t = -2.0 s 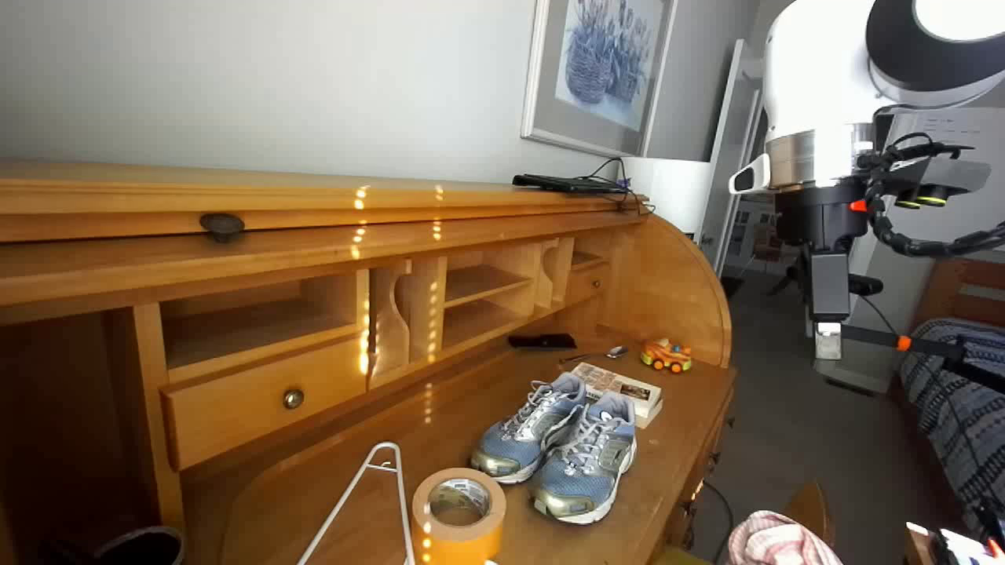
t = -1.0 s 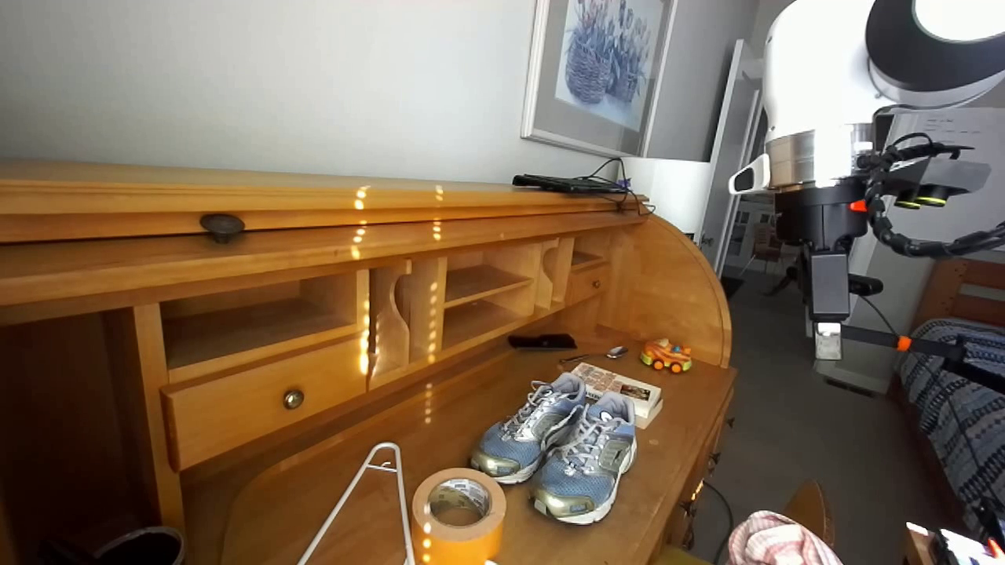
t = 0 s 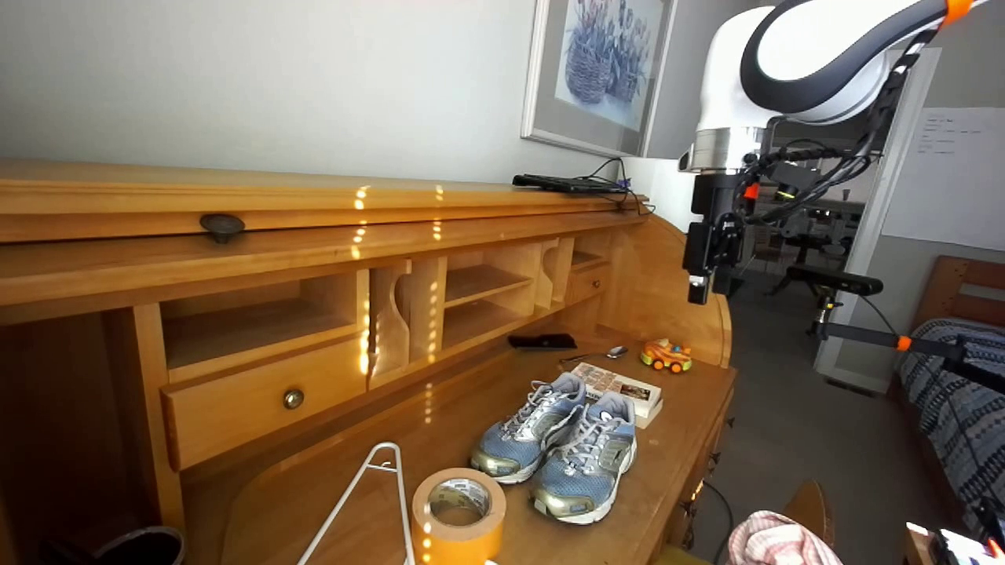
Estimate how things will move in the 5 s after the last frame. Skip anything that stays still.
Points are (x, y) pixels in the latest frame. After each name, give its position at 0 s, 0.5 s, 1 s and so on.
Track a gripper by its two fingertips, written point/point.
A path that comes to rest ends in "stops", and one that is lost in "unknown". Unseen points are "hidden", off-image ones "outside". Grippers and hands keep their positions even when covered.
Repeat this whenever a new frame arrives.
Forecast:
gripper: (720, 293)/(698, 304) (687, 300)/(667, 313) (673, 320)/(657, 335) (661, 339)/(647, 356) (658, 341)/(645, 358) (659, 341)/(643, 358) (649, 353)/(634, 372) (639, 367)/(628, 385) (633, 378)/(623, 395) (627, 395)/(619, 411) (618, 413)/(615, 418)

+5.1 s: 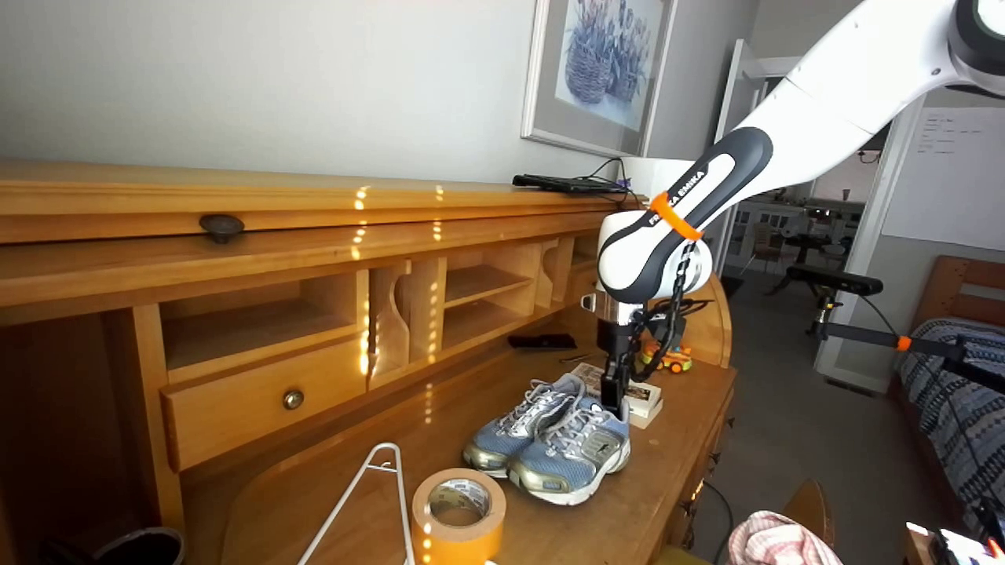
blue and silver sneaker: (573, 454) (581, 458) (590, 465) (595, 468) stops
gripper: (617, 414)/(615, 419) (617, 415)/(617, 419) (623, 412)/(623, 417) (629, 413)/(629, 419) (636, 415)/(636, 423) (632, 383)/(625, 408) (644, 354)/(638, 383) (643, 352)/(639, 380) (636, 368)/(630, 396) (628, 375)/(615, 403) (622, 385)/(609, 414)

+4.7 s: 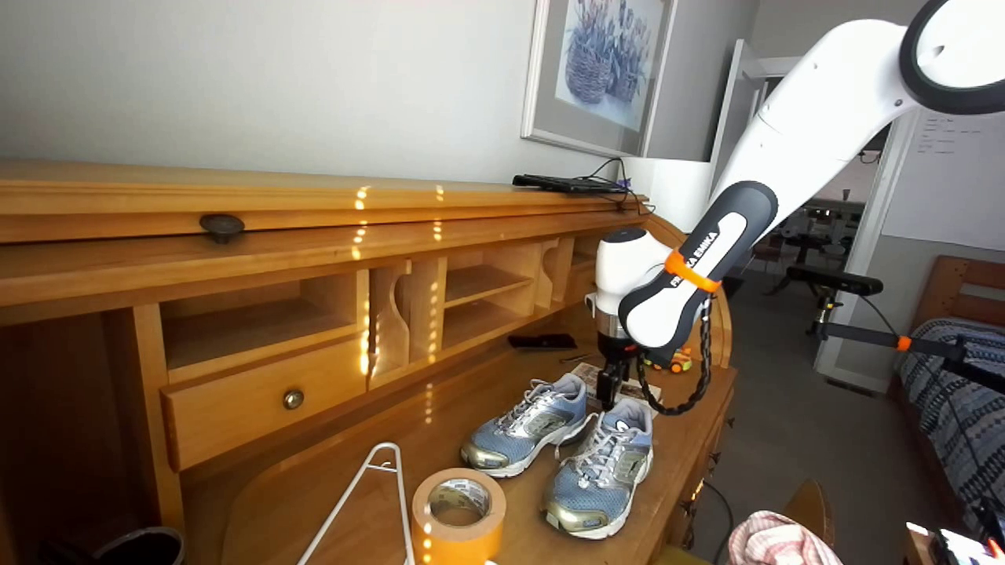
gripper: (623, 379)/(610, 407) (623, 385)/(611, 413) (617, 383)/(612, 398) (614, 380)/(610, 390) (617, 380)/(610, 397) (616, 382)/(611, 395) (611, 385)/(611, 386) (605, 370)/(598, 385) (596, 333)/(580, 359) (587, 335)/(571, 362) (580, 345)/(564, 372)

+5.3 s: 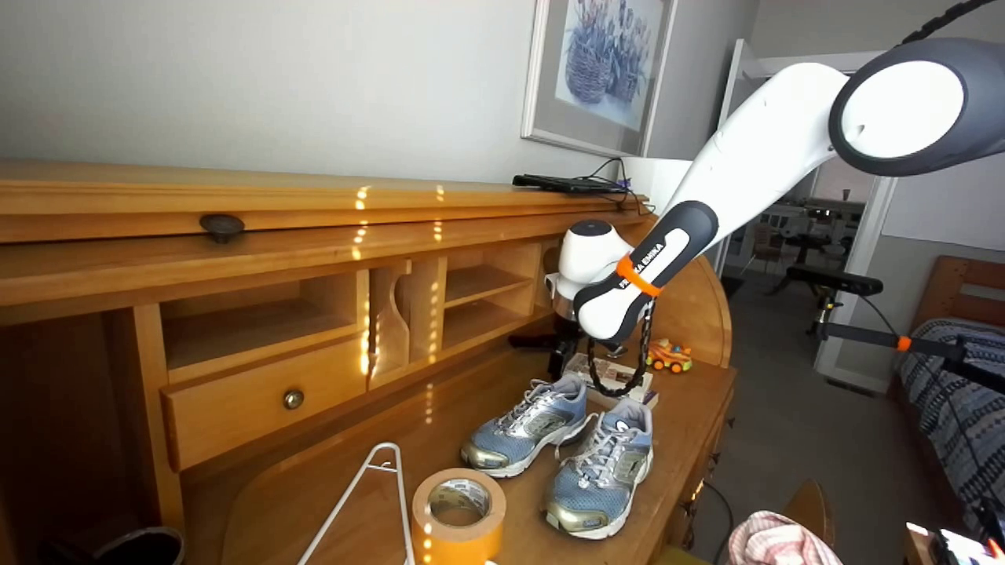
gripper: (571, 352)/(558, 379) (564, 359)/(557, 386) (561, 361)/(558, 387) (564, 365)/(564, 388) (570, 370)/(570, 389) (570, 371)/(569, 389) (581, 365)/(571, 379) (595, 349)/(576, 365) (601, 354)/(585, 376) (607, 353)/(598, 375) (608, 353)/(608, 374)

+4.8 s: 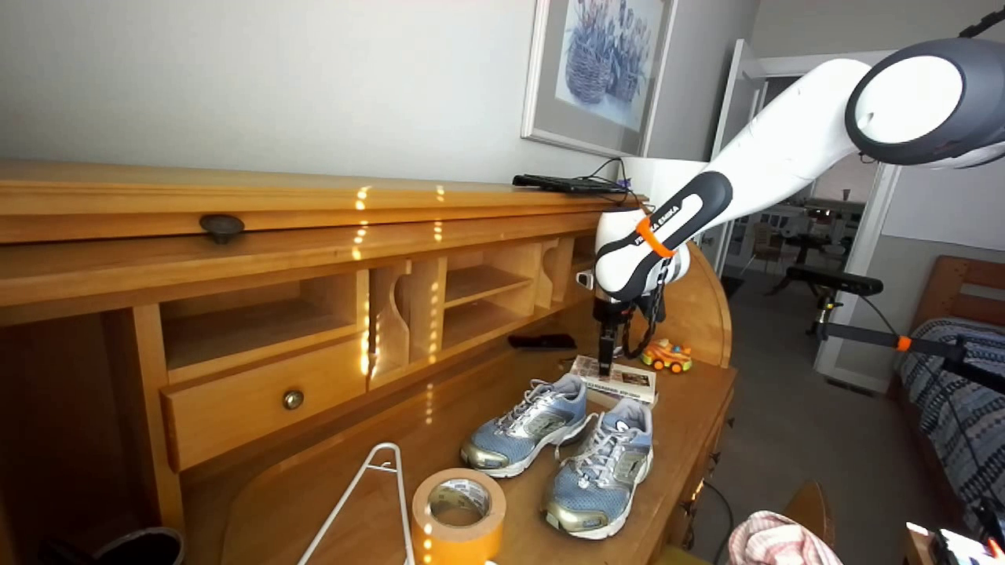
gripper: (609, 351)/(606, 373) (608, 356)/(610, 375) (611, 360)/(610, 377) (617, 364)/(611, 378) (637, 374)/(620, 382) (649, 375)/(625, 379) (649, 380)/(622, 380) (662, 388)/(633, 386) (673, 395)/(643, 391) stops

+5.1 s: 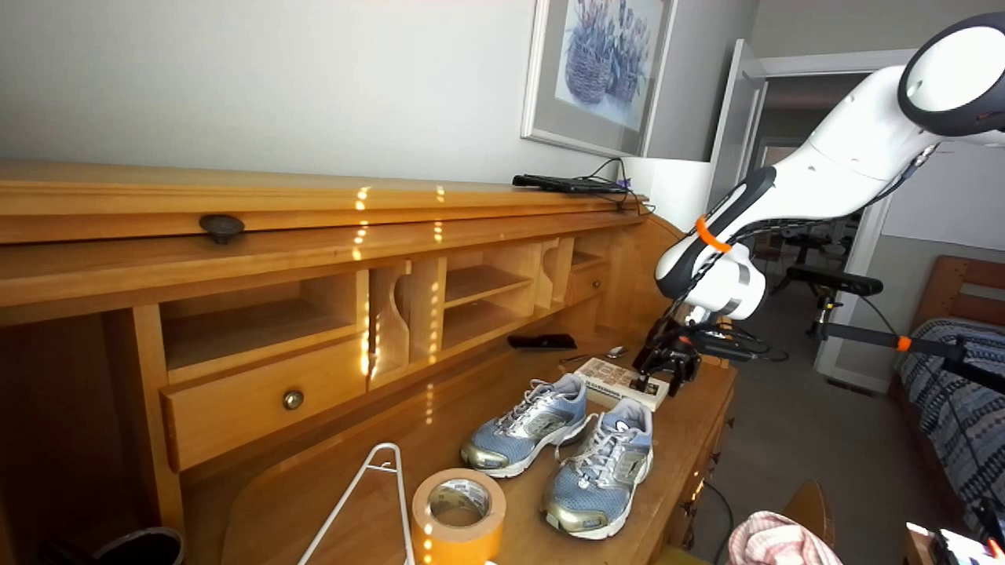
gripper: (670, 394)/(641, 391) (674, 391)/(647, 386) (679, 390)/(651, 384) (678, 390)/(651, 385) (671, 387)/(644, 381) (669, 389)/(643, 385) (665, 387)/(640, 385) (652, 382)/(628, 382) (645, 379)/(622, 380) (656, 367)/(636, 378) (649, 368)/(635, 389)

